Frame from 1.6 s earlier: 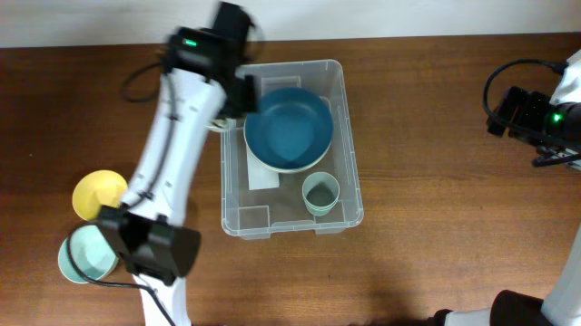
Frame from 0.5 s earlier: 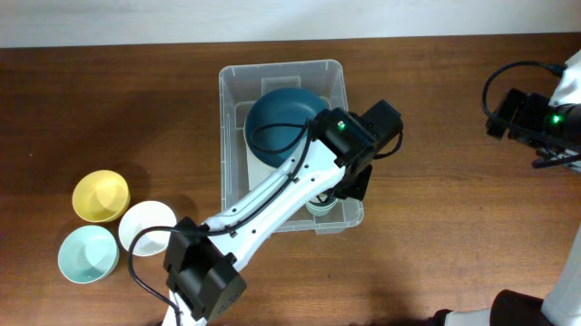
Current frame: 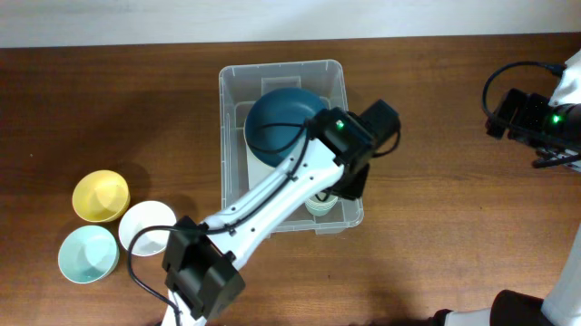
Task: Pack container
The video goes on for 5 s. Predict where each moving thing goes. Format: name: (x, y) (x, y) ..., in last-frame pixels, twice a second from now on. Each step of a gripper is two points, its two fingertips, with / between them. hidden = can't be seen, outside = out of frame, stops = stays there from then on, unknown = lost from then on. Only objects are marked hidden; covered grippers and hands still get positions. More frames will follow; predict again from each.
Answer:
small white bowl: (148, 228) (148, 228) (148, 228) (148, 228) (147, 228) (172, 209) (241, 163) (266, 184) (263, 197) stops
robot's left gripper: (322, 181)/(342, 187) (107, 163)/(138, 144) (145, 212)/(174, 194) (155, 222)/(182, 206) (170, 219)/(172, 218) (172, 191)/(172, 191) (270, 154)/(270, 154) (299, 180)/(299, 180) (284, 193)/(284, 193) (263, 183)/(282, 179) (84, 162)/(110, 138)

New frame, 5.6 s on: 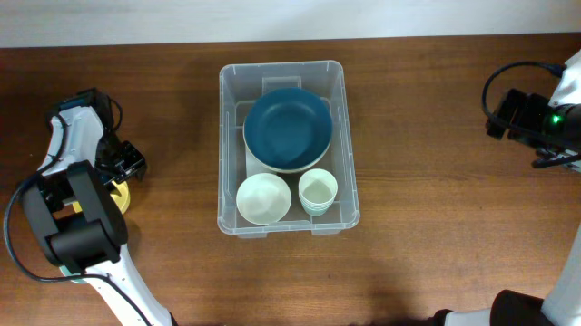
small yellow bowl: (101, 196) (106, 197) (163, 123) (213, 156) (262, 189) (263, 197) stops
robot's left gripper: (119, 191)/(137, 178) (129, 183)/(129, 183) (190, 109)/(190, 109) (293, 162)/(293, 162) (287, 186)/(289, 186) (233, 166)/(257, 162) (61, 214)/(90, 181) (97, 260)/(119, 230) (104, 250)/(119, 231) (113, 240)/(113, 240) (164, 133)/(164, 133)

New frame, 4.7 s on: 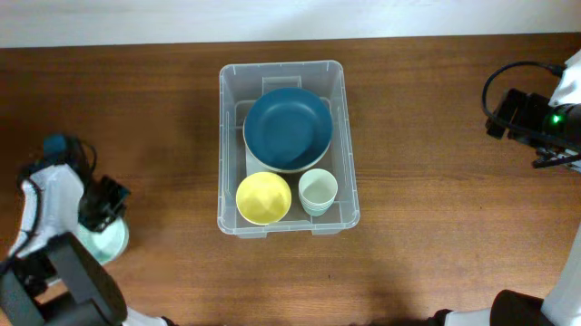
small mint green bowl: (99, 238) hidden (262, 177) (264, 197) stops
robot's left gripper: (117, 219)/(117, 219) (236, 126)/(236, 126) (290, 175)/(290, 175) (273, 185)/(295, 186) (171, 133)/(199, 123) (131, 108)/(178, 92) (139, 116)/(184, 102) (129, 121)/(179, 110) (122, 163)/(176, 152) (129, 225)/(183, 214) (138, 235)/(188, 223)
robot's right gripper: (490, 123)/(544, 146) (490, 123)/(544, 146) (490, 123)/(544, 146) (490, 123)/(544, 146) (457, 108)/(515, 121) (403, 82)/(453, 85) (396, 81)/(444, 82) (407, 79)/(459, 80) (424, 91)/(481, 94) (415, 188)/(466, 192) (411, 192)/(460, 196)

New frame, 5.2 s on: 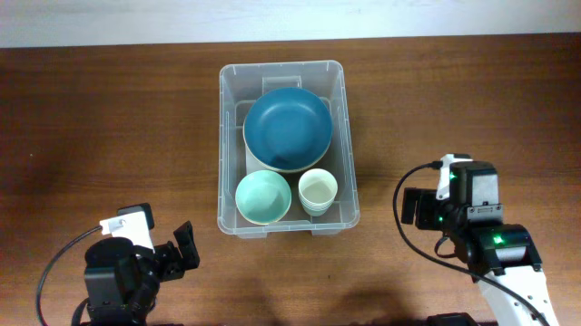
robot's right gripper: (405, 197)/(454, 200) (414, 196)/(465, 199) (412, 212)/(462, 213) (420, 189)/(472, 190) (410, 199)/(461, 196) stops

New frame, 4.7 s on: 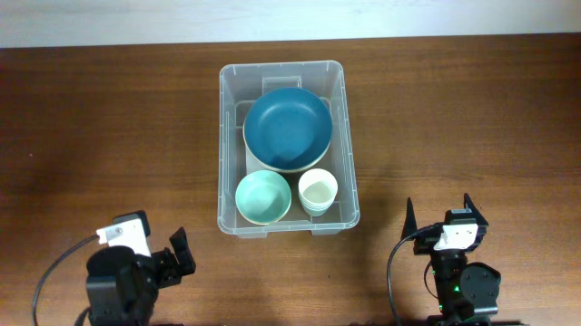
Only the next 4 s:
robot's left gripper: (131, 244)/(182, 229) (133, 225)/(183, 216) (138, 205)/(192, 204) (142, 207)/(195, 207) stops

